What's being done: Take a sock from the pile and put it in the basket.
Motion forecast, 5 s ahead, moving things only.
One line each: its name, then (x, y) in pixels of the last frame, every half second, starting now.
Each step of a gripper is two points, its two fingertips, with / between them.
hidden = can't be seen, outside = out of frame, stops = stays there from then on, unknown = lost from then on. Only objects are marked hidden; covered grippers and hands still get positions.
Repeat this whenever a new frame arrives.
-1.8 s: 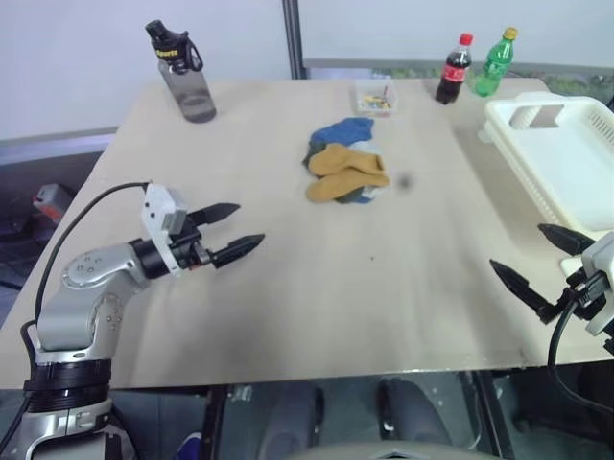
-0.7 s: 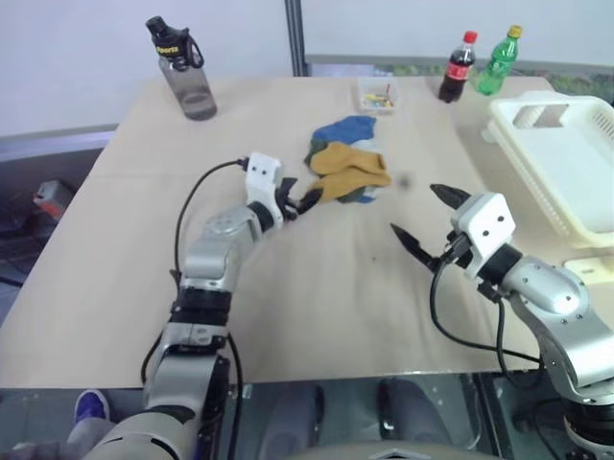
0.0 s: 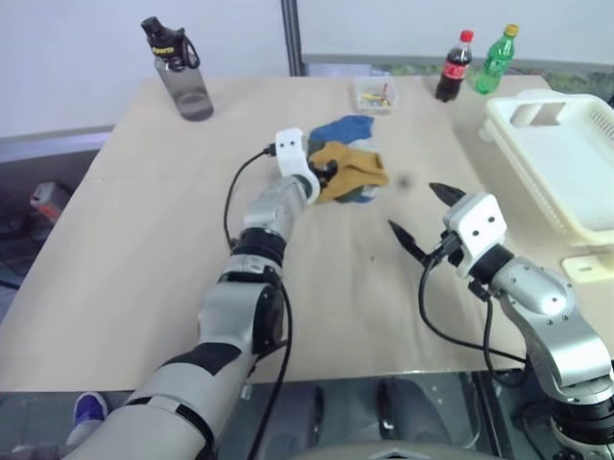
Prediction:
mustard yellow sock: (344, 159) (347, 159) (353, 159) (357, 159) (360, 159) (372, 172) (374, 211) (370, 235) (368, 244) (380, 260) (385, 260)
left gripper: (314, 158)/(335, 164) (321, 160)/(342, 175) (319, 168)/(324, 173) (329, 166)/(335, 171) (340, 165)/(346, 169) (377, 182)/(381, 185) (362, 213)/(365, 216) (336, 235)/(339, 238) (327, 246)/(331, 249) (316, 249)/(342, 261) (332, 241)/(356, 264)
right gripper: (388, 219)/(429, 183) (390, 218)/(432, 183) (391, 218)/(433, 184) (393, 218)/(434, 183) (394, 217)/(436, 182) (401, 219)/(444, 186) (406, 223)/(451, 191) (401, 235)/(434, 211) (398, 254)/(412, 244) (415, 267)/(424, 261) (428, 265)/(445, 252)

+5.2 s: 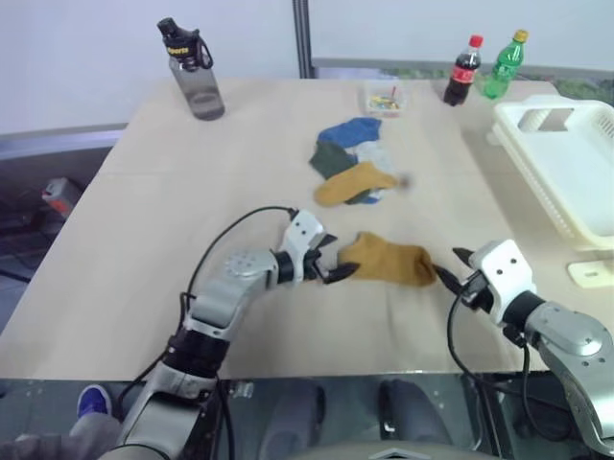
mustard yellow sock: (387, 260) (387, 260) (379, 252) (383, 251) (381, 251) (349, 245) (358, 267) (379, 265) (380, 265) (389, 264) (405, 280)
left gripper: (338, 238)/(361, 264) (354, 232)/(374, 261) (349, 134)/(381, 151) (329, 228)/(348, 241) (351, 237)/(354, 241) (348, 235)/(351, 239) (377, 250)/(382, 256) (371, 214)/(384, 230) (328, 229)/(340, 248) (349, 262)/(353, 267) (353, 271)/(359, 288)
right gripper: (432, 264)/(452, 249) (436, 259)/(457, 245) (438, 251)/(459, 235) (426, 269)/(448, 252) (429, 285)/(458, 258) (432, 281)/(467, 249) (436, 276)/(477, 244) (417, 262)/(460, 239) (401, 270)/(435, 249) (417, 268)/(426, 263) (437, 283)/(447, 278)

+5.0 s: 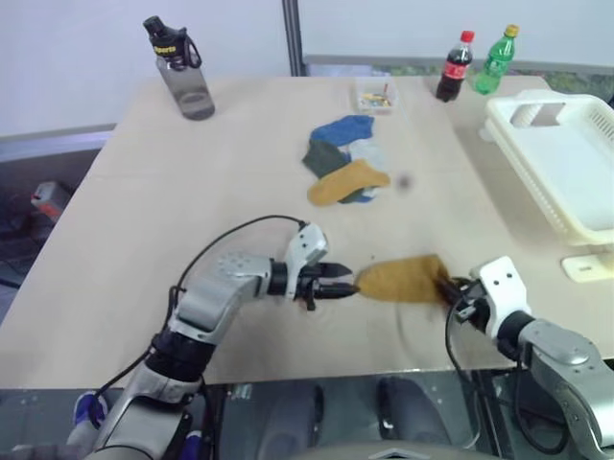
mustard yellow sock: (347, 182) (352, 182) (354, 182) (356, 182) (289, 206) (233, 195) (303, 249) (310, 242) (311, 241) (307, 242) (224, 203)
left gripper: (353, 271)/(360, 289) (309, 205)/(322, 207) (328, 186)/(333, 189) (322, 194)/(325, 196) (248, 215)/(250, 218) (259, 170)/(262, 173) (356, 228)/(359, 232) (295, 237)/(296, 240) (281, 248)/(287, 253) (271, 248)/(274, 251) (223, 192)/(225, 195)
right gripper: (438, 284)/(448, 279) (432, 260)/(460, 238) (424, 247)/(455, 220) (424, 243)/(457, 216) (414, 241)/(442, 215) (406, 241)/(434, 214) (406, 250)/(436, 226) (393, 248)/(421, 224) (396, 283)/(420, 247) (405, 283)/(428, 245) (401, 279)/(424, 242)

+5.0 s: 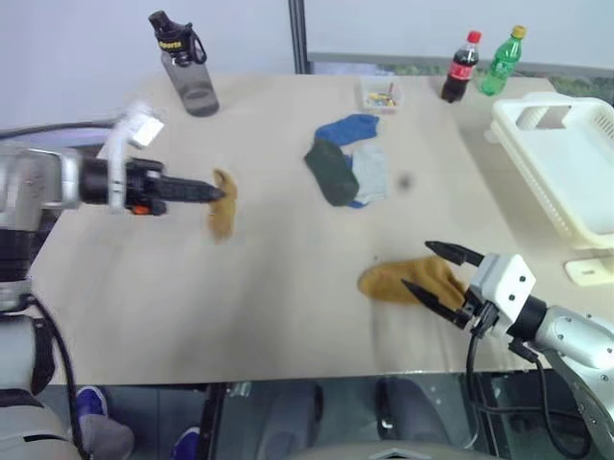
mustard yellow sock: (224, 203) (350, 247) (349, 247) (346, 249) (348, 249) (379, 260) (409, 272) (416, 276) (413, 277) (413, 279) (419, 281)
left gripper: (223, 192)/(225, 195) (367, 242)/(370, 245) (335, 230)/(339, 234) (313, 222)/(324, 232) (311, 232)/(324, 242) (340, 247)/(349, 254) (370, 262)/(374, 266) (373, 276)/(376, 280) (360, 273)/(371, 283) (348, 262)/(370, 282) (372, 259)/(389, 274)
right gripper: (401, 279)/(424, 242) (390, 268)/(416, 238) (366, 250)/(390, 226) (364, 251)/(389, 230) (372, 257)/(396, 238) (409, 267)/(424, 255) (445, 277)/(452, 272) (453, 275)/(459, 270) (451, 276)/(465, 265) (441, 277)/(458, 263) (429, 285)/(434, 282)

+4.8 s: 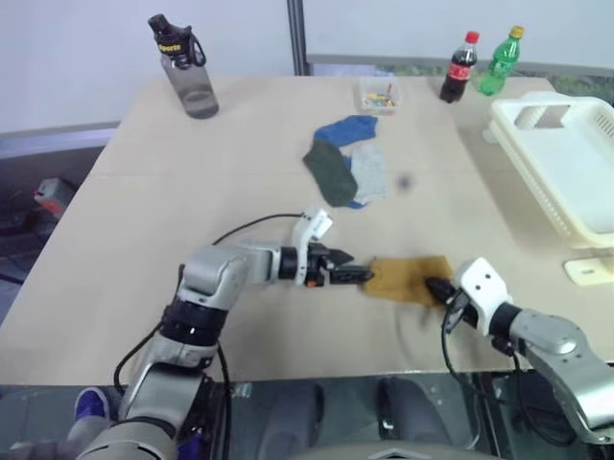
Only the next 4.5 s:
mustard yellow sock: (413, 281) (426, 284) (439, 287) (464, 298) (459, 294) (465, 296) (462, 290) (540, 183) (571, 147) (567, 158)
mustard yellow sock: (413, 280) (427, 282) (440, 284) (464, 296) (459, 292) (465, 294) (462, 288) (540, 181) (571, 145) (567, 156)
left gripper: (354, 258)/(374, 275) (398, 261)/(411, 273) (442, 265)/(447, 271) (477, 277)/(481, 281) (422, 274)/(437, 289) (370, 267)/(374, 306) (370, 236)/(372, 280) (389, 191)/(406, 231) (399, 169)/(425, 205) (377, 172)/(402, 207)
right gripper: (425, 282)/(430, 279) (435, 290)/(441, 287) (445, 299)/(452, 295) (474, 321)/(480, 317) (460, 280)/(507, 257) (452, 297)/(490, 286) (455, 291)/(468, 290) (536, 187)/(543, 185) (565, 154)/(580, 147) (524, 181)/(564, 166)

